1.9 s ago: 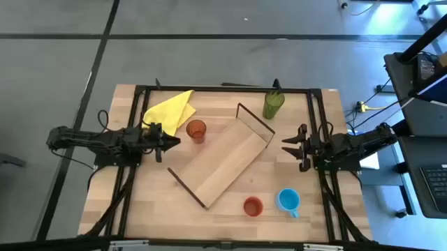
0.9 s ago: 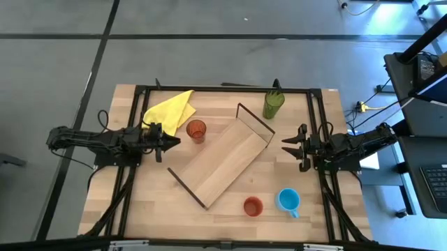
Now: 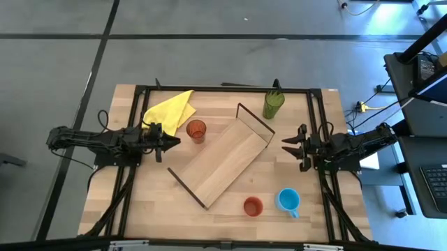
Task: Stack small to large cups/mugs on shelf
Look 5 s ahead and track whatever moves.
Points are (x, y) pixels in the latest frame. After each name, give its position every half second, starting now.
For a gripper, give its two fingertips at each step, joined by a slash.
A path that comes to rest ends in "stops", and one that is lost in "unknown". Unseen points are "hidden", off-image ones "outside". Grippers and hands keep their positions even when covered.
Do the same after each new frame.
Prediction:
robot's left gripper: (181, 141)/(181, 142) (181, 141)/(181, 142) (180, 130)/(180, 132) (164, 106)/(164, 107) (159, 102)/(160, 103) (153, 99)/(153, 99) (146, 97)/(146, 98) (151, 101)/(151, 103) (163, 105)/(164, 107) (176, 102)/(177, 104) (182, 96)/(183, 98)
robot's right gripper: (283, 147)/(282, 141) (313, 126)/(311, 120) (322, 123)/(318, 117) (345, 124)/(341, 116) (346, 121)/(342, 113) (350, 118)/(345, 111) (354, 104)/(349, 98) (332, 78)/(334, 74) (331, 65)/(337, 64) (316, 70)/(320, 66) (326, 56)/(332, 55)

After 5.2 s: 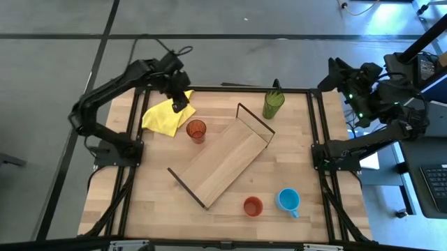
robot's left gripper: (188, 102)/(189, 103) (194, 99)/(194, 101) (193, 95)/(194, 97) (196, 101)/(196, 103) (203, 99)/(203, 101) (206, 108)/(206, 111) (206, 109)/(206, 111) (194, 114)/(195, 116) (188, 107)/(191, 111) (190, 121)/(193, 125) (192, 121)/(195, 126)
robot's right gripper: (327, 59)/(333, 59) (297, 78)/(303, 78) (276, 78)/(279, 75) (274, 117)/(276, 113) (278, 157)/(280, 151) (269, 166)/(270, 160) (257, 159)/(260, 153) (253, 150)/(255, 143) (265, 114)/(269, 108) (278, 99)/(282, 93) (279, 97)/(284, 92)

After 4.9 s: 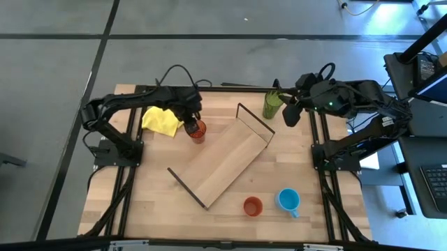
orange translucent glass: (196, 131) (196, 131) (196, 132) (195, 133) (203, 131) (222, 137) (228, 140) (229, 142) stops
robot's left gripper: (192, 122)/(194, 126) (194, 121)/(196, 126) (194, 127)/(195, 130) (195, 127)/(195, 127) (200, 118)/(200, 118) (219, 131)/(219, 131) (226, 136)/(226, 136) (229, 135)/(229, 135) (231, 133)/(233, 136) (239, 128)/(240, 131) (238, 134)/(239, 137)
robot's right gripper: (279, 97)/(284, 92) (278, 97)/(283, 92) (278, 90)/(283, 86) (278, 85)/(284, 82) (280, 80)/(285, 76) (277, 75)/(282, 72) (288, 75)/(293, 72) (294, 79)/(299, 76) (297, 80)/(303, 77) (294, 93)/(300, 91) (284, 101)/(288, 100)

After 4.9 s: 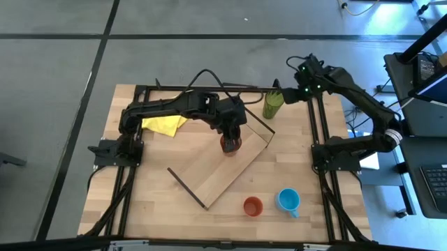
tall green glass: (273, 105) (273, 105) (273, 103) (275, 98) (270, 112) (258, 127) (250, 130) (246, 130) (244, 130) (248, 128) (248, 128)
robot's left gripper: (238, 134)/(239, 137) (238, 130)/(239, 133) (238, 127)/(239, 130) (230, 124)/(231, 127) (229, 125)/(230, 128) (224, 118)/(225, 121) (218, 128)/(218, 132) (210, 127)/(211, 131) (210, 126)/(211, 129) (210, 125)/(211, 128) (212, 136)/(212, 140)
robot's right gripper: (287, 100)/(292, 99) (282, 99)/(287, 98) (279, 96)/(281, 96) (284, 87)/(284, 87) (285, 96)/(286, 96) (266, 118)/(267, 118) (255, 114)/(255, 113) (249, 115)/(250, 115) (249, 119)/(250, 119) (252, 118)/(256, 114) (263, 114)/(267, 109)

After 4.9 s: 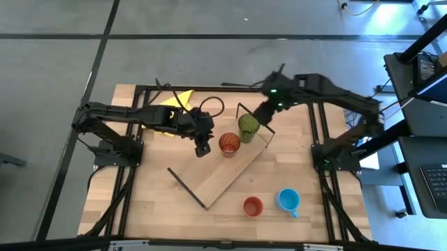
small red cup: (253, 206) (253, 206) (253, 206) (253, 206) (252, 206) (240, 193) (228, 181) (217, 169) (216, 167) stops
robot's left gripper: (212, 134)/(213, 137) (213, 145)/(214, 148) (212, 159)/(212, 162) (209, 167)/(209, 170) (209, 166)/(209, 170) (204, 161)/(204, 164) (197, 151)/(198, 154) (193, 145)/(194, 148) stops
robot's right gripper: (258, 111)/(263, 106) (287, 156)/(292, 150) (275, 193)/(280, 188) (264, 203)/(268, 197) (258, 200)/(262, 194) (258, 195)/(258, 195) (235, 173)/(235, 173) (221, 161)/(221, 161) (220, 162)/(220, 161) (218, 156)/(218, 155) (218, 156)/(220, 154)

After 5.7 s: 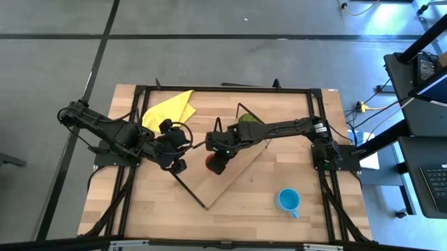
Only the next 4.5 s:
blue mug: (288, 201) (288, 201) (288, 201) (288, 201) (288, 201) (287, 201) (287, 203) (286, 204) (275, 201) (260, 198)
robot's right gripper: (219, 159)/(221, 156) (212, 151)/(215, 147) (255, 166)/(258, 163) (287, 189)/(290, 188) (296, 191)/(299, 189) (293, 192)/(299, 190) (295, 197)/(300, 195) (297, 195)/(298, 195) (284, 195)/(284, 195) (266, 192)/(267, 191)

